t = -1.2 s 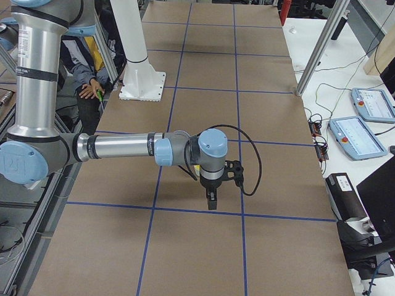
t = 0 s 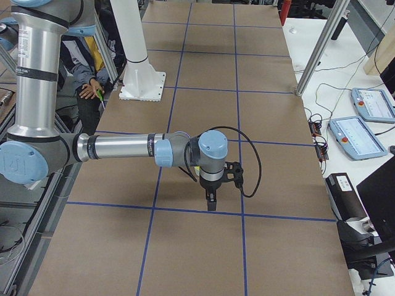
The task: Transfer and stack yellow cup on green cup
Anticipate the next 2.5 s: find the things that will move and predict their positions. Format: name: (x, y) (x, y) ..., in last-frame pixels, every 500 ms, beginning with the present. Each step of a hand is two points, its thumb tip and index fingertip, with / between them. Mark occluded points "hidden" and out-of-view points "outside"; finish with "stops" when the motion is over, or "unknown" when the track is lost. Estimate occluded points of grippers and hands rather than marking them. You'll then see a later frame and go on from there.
green-handled reacher stick: (101, 102) (98, 101) (94, 100) (90, 101) (84, 102) (78, 103)
hand on the left: (102, 91)/(98, 97) (98, 89)/(93, 94) (93, 87)/(88, 92) (87, 85)/(83, 91) (79, 85)/(76, 91) (71, 85)/(68, 92)

